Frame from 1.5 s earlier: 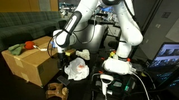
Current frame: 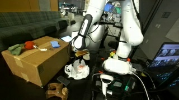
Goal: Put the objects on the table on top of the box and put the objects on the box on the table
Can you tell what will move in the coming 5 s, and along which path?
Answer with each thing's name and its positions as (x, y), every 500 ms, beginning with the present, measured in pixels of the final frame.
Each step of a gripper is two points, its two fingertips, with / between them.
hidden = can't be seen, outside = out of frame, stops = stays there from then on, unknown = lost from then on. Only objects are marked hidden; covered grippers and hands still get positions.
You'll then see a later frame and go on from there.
white plastic bag: (77, 69) (77, 70) (77, 70) (77, 70) (77, 70) (77, 71) (76, 70) (74, 69) (73, 69) (71, 68) (70, 67)
gripper: (80, 63)/(73, 66) (83, 65)/(76, 67) (87, 66)/(80, 68) (89, 67)/(81, 69) (88, 70)/(80, 72) (88, 73)/(79, 74) (86, 69)/(78, 70) (84, 68)/(76, 69) (82, 69)/(74, 70) (78, 70)/(71, 70) (75, 70)/(72, 70)

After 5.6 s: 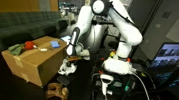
white plastic bag: (68, 68) (71, 66) (73, 59) (67, 47) (61, 34) (50, 27) (41, 31) (42, 31) (40, 31) (38, 33) (39, 36)
gripper: (72, 68)/(72, 68) (76, 66)/(76, 66) (78, 58)/(78, 58) (74, 45)/(74, 45) (69, 34)/(69, 34) (58, 29)/(58, 29) (49, 32)/(49, 32) (49, 32)/(49, 32) (48, 31)/(48, 31) (46, 35)/(46, 35) (47, 37)/(47, 37)

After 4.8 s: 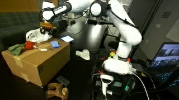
gripper: (47, 37)/(47, 37) (49, 38)/(46, 37) (51, 36)/(43, 36) (48, 34)/(38, 34) (43, 36)/(32, 37) (41, 38)/(31, 40) (37, 40)/(26, 42) (36, 42)/(25, 45) (35, 44)/(24, 46) (33, 44)/(25, 47) (31, 46)/(28, 46)

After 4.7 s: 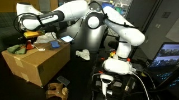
red plush radish with green leaves: (22, 48) (24, 50) (27, 53) (35, 56) (48, 59) (60, 62) (70, 65) (77, 68) (69, 71) (61, 74) (54, 77)
gripper: (32, 45)/(27, 47) (30, 46)/(29, 47) (31, 47)/(30, 48) (42, 52)/(42, 52) (49, 53)/(49, 54) (61, 56)/(61, 57) (75, 61)/(75, 62) (78, 62)/(78, 63) (68, 65)/(68, 66) (61, 68)/(61, 69) (53, 70)/(53, 71)

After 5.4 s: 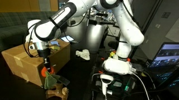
red plush radish with green leaves: (50, 78) (52, 84) stops
gripper: (50, 70)/(50, 71) (51, 66)/(50, 70) (53, 65)/(51, 70) (56, 68)/(55, 73) (62, 69)/(58, 75) (71, 70)/(65, 76) (70, 74)/(63, 80) (65, 76)/(57, 82) (67, 77)/(60, 84) (69, 83)/(62, 91) (67, 87)/(60, 96)

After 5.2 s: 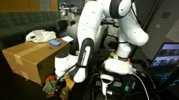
red plush radish with green leaves: (51, 84) (51, 84) (50, 84) (50, 84) (50, 84) (51, 84) (53, 84) (58, 85) stops
brown plush animal: (58, 91) (58, 91) (58, 91) (58, 91) (58, 91) (58, 92) (63, 91) (71, 86) (70, 78) (63, 67) (52, 55)
gripper: (65, 87)/(59, 96) (63, 88)/(56, 97) (64, 88)/(58, 97) (64, 87)/(58, 96) (63, 87)/(57, 96) (62, 90)/(59, 94) (63, 91)/(63, 93) (73, 85)/(73, 87) (72, 77)/(72, 78) (64, 68)/(63, 69) (54, 55)/(53, 56)

